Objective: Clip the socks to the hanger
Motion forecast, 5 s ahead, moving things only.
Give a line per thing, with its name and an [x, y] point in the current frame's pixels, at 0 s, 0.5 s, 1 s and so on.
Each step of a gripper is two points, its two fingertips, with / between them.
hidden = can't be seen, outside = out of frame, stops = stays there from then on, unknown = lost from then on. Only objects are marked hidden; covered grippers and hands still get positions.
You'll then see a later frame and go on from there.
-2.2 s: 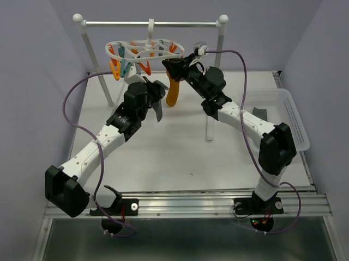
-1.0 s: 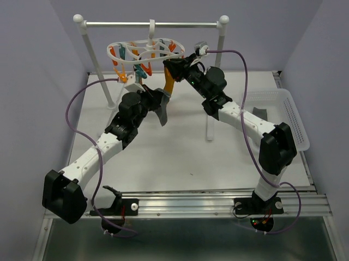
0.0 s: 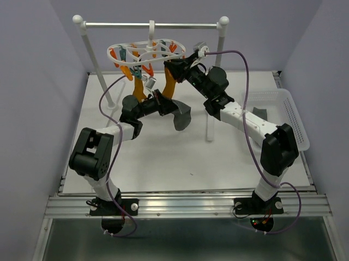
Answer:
gray sock: [180, 114] [180, 106] [179, 98] [180, 98] [181, 98] [182, 96] [183, 94] [183, 96] [182, 100] stops
white oval clip hanger: [146, 52] [145, 55] [144, 58] [144, 60] [143, 61] [143, 62] [143, 62] [144, 62] [145, 61] [147, 60] [148, 60]
white rail stand: [151, 78] [151, 82] [152, 85] [152, 86] [153, 88] [153, 88] [154, 89] [154, 89] [155, 88] stops
orange sock: [140, 78] [137, 77] [135, 77] [135, 77] [135, 76] [134, 75] [133, 74] [134, 74] [137, 76] stops
robot's left gripper: [182, 104]/[182, 104] [180, 100]/[180, 100] [180, 86]/[180, 86] [180, 85]/[180, 85] [180, 81]/[180, 81] [180, 81]/[180, 81] [181, 79]/[181, 79] [182, 79]/[182, 79] [182, 87]/[182, 87] [180, 87]/[180, 87] [179, 85]/[179, 85]
robot's right gripper: [164, 63]/[165, 62] [162, 66]/[164, 64] [162, 68]/[164, 67] [163, 71]/[164, 69] [163, 72]/[164, 70] [162, 73]/[163, 71] [162, 73]/[163, 71] [162, 73]/[164, 71] [164, 72]/[165, 70] [167, 70]/[168, 68] [168, 71]/[169, 69]

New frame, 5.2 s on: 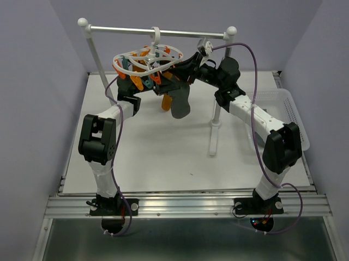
gray sock: [179, 98] [179, 99] [178, 99] [177, 106] [174, 111] [165, 107] [155, 110] [151, 109] [151, 110] [154, 111] [157, 112]
orange sock: [168, 85] [170, 85] [172, 85] [174, 80] [187, 82] [186, 85] [190, 83] [186, 83] [176, 85] stops
orange sock: [139, 74] [139, 74] [140, 74] [139, 80] [141, 83] [144, 85] [148, 83] [147, 83] [140, 83] [141, 83] [143, 83]
robot's left gripper: [179, 86]/[179, 86] [179, 86]/[179, 86] [178, 86]/[178, 86] [178, 94]/[178, 94] [176, 105]/[176, 105] [166, 118]/[166, 118] [156, 114]/[156, 114] [147, 95]/[147, 95] [152, 96]/[152, 96] [158, 99]/[158, 99] [159, 100]/[159, 100]
robot's right gripper: [168, 71]/[169, 69] [170, 72]/[171, 70] [171, 74]/[171, 72] [170, 87]/[173, 77] [173, 93]/[179, 81] [179, 94]/[188, 81] [180, 96]/[196, 83] [175, 92]/[194, 80] [175, 91]/[194, 81] [171, 87]/[190, 76] [166, 78]/[186, 68]

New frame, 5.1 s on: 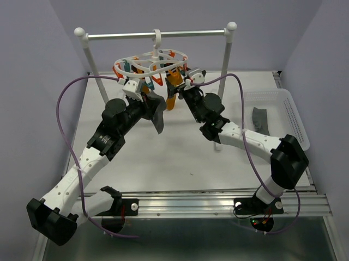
white oval clip hanger: [151, 61] [152, 61] [153, 61] [155, 61] stops
orange sock: [174, 86] [176, 87] [176, 87] [178, 86] [177, 80] [176, 75] [177, 79] [178, 81] [179, 80] stops
robot's right gripper: [165, 77]/[185, 68] [165, 73]/[184, 65] [168, 69]/[184, 64] [173, 68]/[179, 66] [169, 68]/[174, 66] [173, 66]/[178, 65] [170, 68]/[181, 66] [167, 73]/[183, 67] [173, 82]/[188, 71] [162, 85]/[176, 75] [165, 76]/[180, 70]

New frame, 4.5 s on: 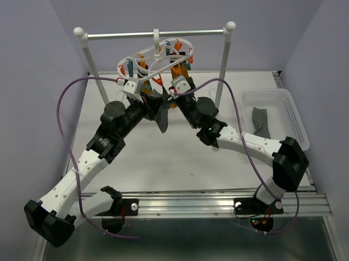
gray sock: [160, 110] [160, 111] [160, 111] [160, 114] [160, 119] [164, 131] [170, 145] [177, 140] [203, 112] [248, 102] [258, 119]
robot's left gripper: [162, 99]/[162, 99] [163, 99]/[163, 99] [163, 99]/[163, 99] [163, 100]/[163, 100] [163, 103]/[163, 103] [162, 128]/[162, 128] [173, 139]/[173, 139] [177, 139]/[177, 139] [165, 121]/[177, 135] [153, 113]/[170, 121] [149, 113]/[166, 119]
robot's right gripper: [162, 84]/[177, 74] [165, 76]/[180, 70] [173, 71]/[175, 70] [177, 67]/[177, 67] [183, 68]/[185, 68] [181, 101]/[197, 91] [177, 143]/[176, 125] [177, 140]/[176, 138] [210, 104]/[210, 104] [272, 88]/[272, 88] [264, 110]/[273, 109]

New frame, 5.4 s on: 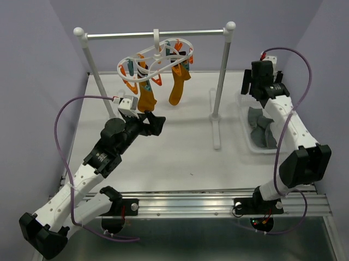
white oval clip hanger: [156, 60] [156, 60] [156, 60] [156, 60] [153, 59] [153, 58] [158, 56] [160, 56] [159, 56] [156, 55] [156, 53]
orange sock: [179, 78] [179, 79] [179, 78] [179, 79] [179, 83] [185, 89] [190, 86] [191, 84] [191, 88] stops
orange sock: [147, 88] [147, 88] [147, 88] [147, 88] [145, 87] [149, 83] [155, 81] [157, 80] [157, 80] [152, 81] [155, 81]
robot's left gripper: [147, 114]/[164, 117] [125, 119]/[143, 119] [125, 111]/[143, 106] [125, 99]/[144, 96] [113, 82]/[133, 73] [95, 79]/[113, 67] [99, 75]/[118, 64] [100, 74]/[119, 63] [101, 72]/[120, 62] [110, 83]/[131, 81] [131, 91]/[149, 93]
robot's right gripper: [250, 90]/[270, 92] [220, 91]/[235, 81] [182, 102]/[188, 85] [169, 89]/[177, 77] [175, 90]/[188, 73] [182, 89]/[191, 68] [199, 107]/[202, 83] [190, 83]/[192, 60] [184, 70]/[184, 63] [183, 69]/[183, 65] [183, 66]/[183, 63]

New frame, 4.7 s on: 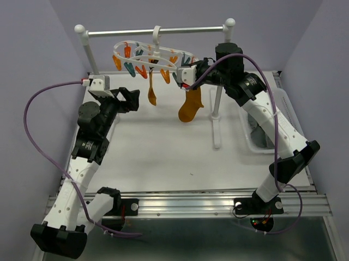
white oval clip hanger: [156, 55] [156, 51] [156, 49] [157, 49] [159, 49] [160, 49] [162, 50] [163, 50] stops
white rail stand: [155, 84] [156, 81] [156, 80] [159, 79] [159, 79] [160, 79] [162, 79] [163, 79] stops
orange sock: [191, 93] [189, 88] [190, 91] [190, 90] [193, 90] [188, 89] [189, 89] [191, 89] [197, 92] [192, 90] [198, 92]
orange sock: [152, 82] [158, 80] [155, 77] [157, 78] [158, 79] [159, 79] stops
robot's left gripper: [119, 89]/[138, 90] [139, 89]/[158, 90] [139, 81]/[157, 79] [136, 65]/[155, 62] [137, 65]/[156, 61] [137, 60]/[154, 57] [140, 58]/[153, 56] [143, 58]/[154, 57] [145, 58]/[155, 57] [145, 58]/[157, 57] [144, 56]/[158, 56]
robot's right gripper: [183, 68]/[183, 65] [182, 64]/[182, 61] [181, 64]/[182, 61] [184, 63]/[184, 60] [185, 63]/[185, 60] [186, 62]/[186, 59] [188, 63]/[188, 60] stops

